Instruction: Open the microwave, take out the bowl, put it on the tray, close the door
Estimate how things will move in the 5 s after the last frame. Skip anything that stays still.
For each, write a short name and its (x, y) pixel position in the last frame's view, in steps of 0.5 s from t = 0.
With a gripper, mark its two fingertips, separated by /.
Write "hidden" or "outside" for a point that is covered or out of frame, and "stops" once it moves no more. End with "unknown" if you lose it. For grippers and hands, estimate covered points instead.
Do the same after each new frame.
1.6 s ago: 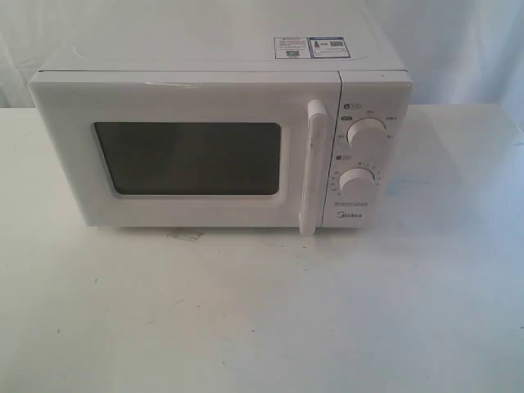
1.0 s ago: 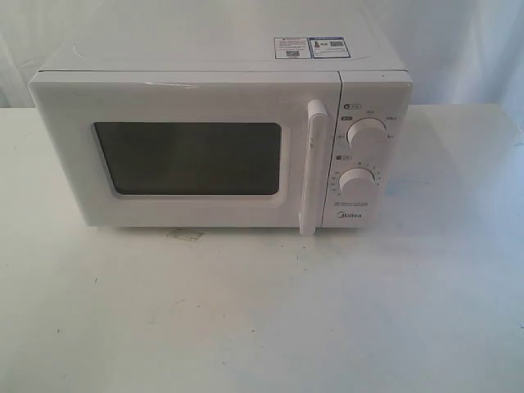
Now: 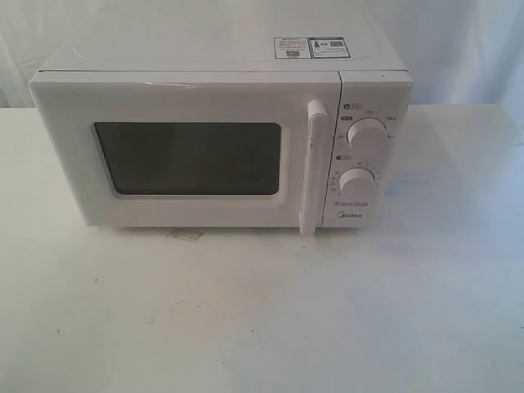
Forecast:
white microwave door: (190, 152) (190, 152) (190, 152) (190, 152) (190, 152) (190, 152) (190, 152) (190, 152) (188, 152) (187, 155) (184, 168)
robot's right gripper: outside outside outside outside outside (350, 169)/(350, 169) (330, 165)/(360, 137) (304, 164)/(334, 138) (276, 154)/(299, 134) (280, 156)/(299, 140) (270, 190)/(274, 181)

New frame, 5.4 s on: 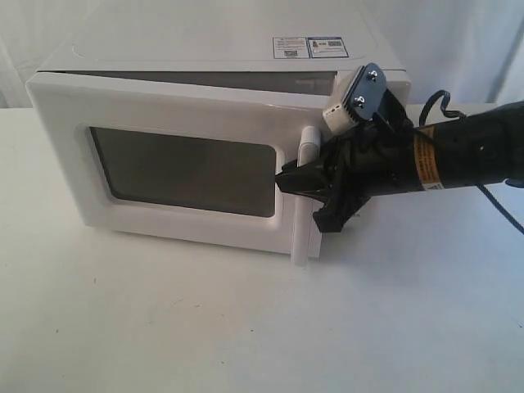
white microwave door: (184, 166) (185, 165) (187, 156) (187, 156) (187, 156) (174, 191) (156, 211) (145, 220) (145, 220) (135, 224) (84, 240)
robot's right gripper: (277, 183)/(282, 176) (274, 187)/(294, 165) (296, 163)/(323, 149) (335, 184)/(358, 177) (308, 151)/(308, 151) (299, 246)/(299, 246) (337, 232)/(337, 232) (336, 197)/(336, 197) (284, 209)/(284, 209) (224, 251)/(224, 251) (164, 235)/(164, 235)

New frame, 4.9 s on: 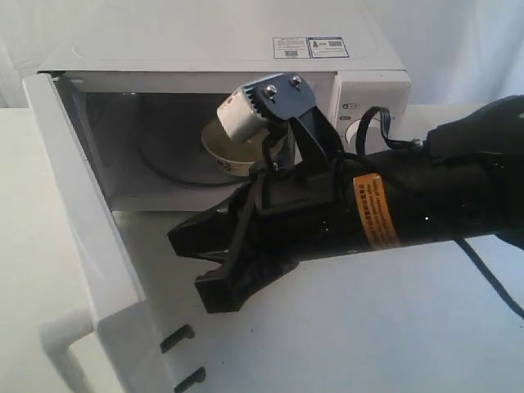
white microwave door: (92, 239) (54, 242) (39, 242) (42, 242) stops
robot's right gripper: (170, 241)/(170, 241) (99, 305)/(99, 305) (17, 344)/(17, 344) (25, 305)/(25, 305) (149, 172)/(149, 172) (229, 224)/(229, 224) (215, 225)/(216, 184) (218, 192)/(225, 157) (228, 189)/(235, 156) (232, 183)/(241, 151) (219, 175)/(228, 144)

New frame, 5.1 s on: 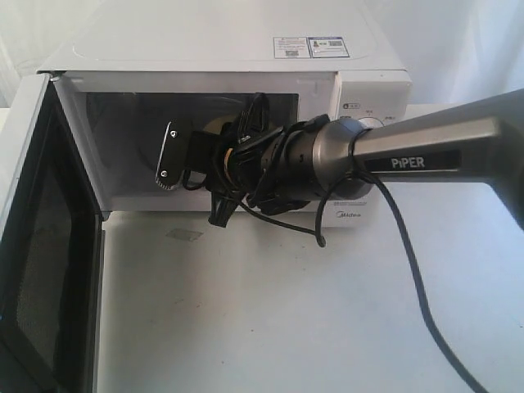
cream bowl: (242, 145) (242, 145) (242, 143) (243, 131) (236, 133) hidden hidden (391, 305) (366, 316) (348, 314) (278, 307)
robot's right gripper: (218, 174)/(227, 143) (220, 176)/(229, 146) (226, 173)/(235, 144) (228, 162)/(229, 159) (218, 183)/(220, 180) (198, 207)/(201, 204) (291, 291)/(294, 288) (362, 337)/(366, 334) (315, 342)/(319, 338) (314, 343)/(318, 339) (230, 358)/(233, 353)

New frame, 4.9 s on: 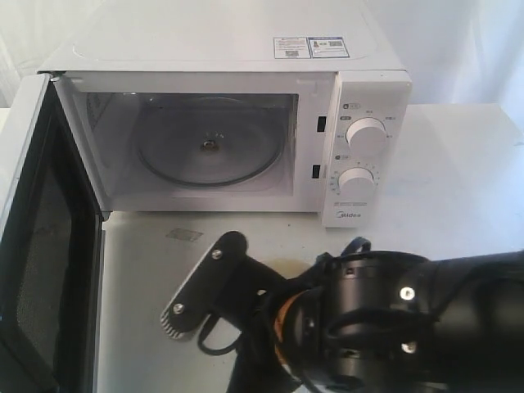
cream bowl: (288, 305) (237, 314) hidden hidden (377, 320) (389, 330) (398, 337) stops
robot's right gripper: (250, 347)/(253, 343) (207, 357)/(209, 351) (220, 357)/(222, 352) (313, 338)/(315, 333) (360, 377)/(363, 373) (354, 373)/(358, 368) (332, 342)/(354, 319) (422, 206)/(423, 206) (412, 202)/(412, 202) (411, 203)/(411, 203) (422, 206)/(422, 206)

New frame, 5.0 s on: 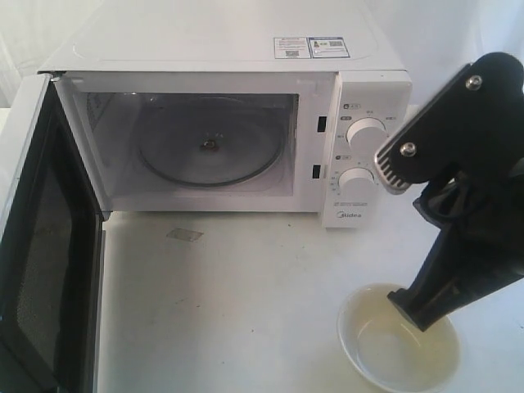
white microwave door: (44, 242) (50, 238) (139, 189) (185, 164) (186, 159) (187, 156) stops
robot's right gripper: (422, 206)/(423, 206) (427, 211)/(427, 211) (351, 205)/(351, 205) (265, 166)/(265, 166) (286, 125)/(286, 125) (288, 112)/(288, 112) (272, 112)/(272, 112) (285, 105)/(285, 105) (350, 54)/(350, 54) outside outside

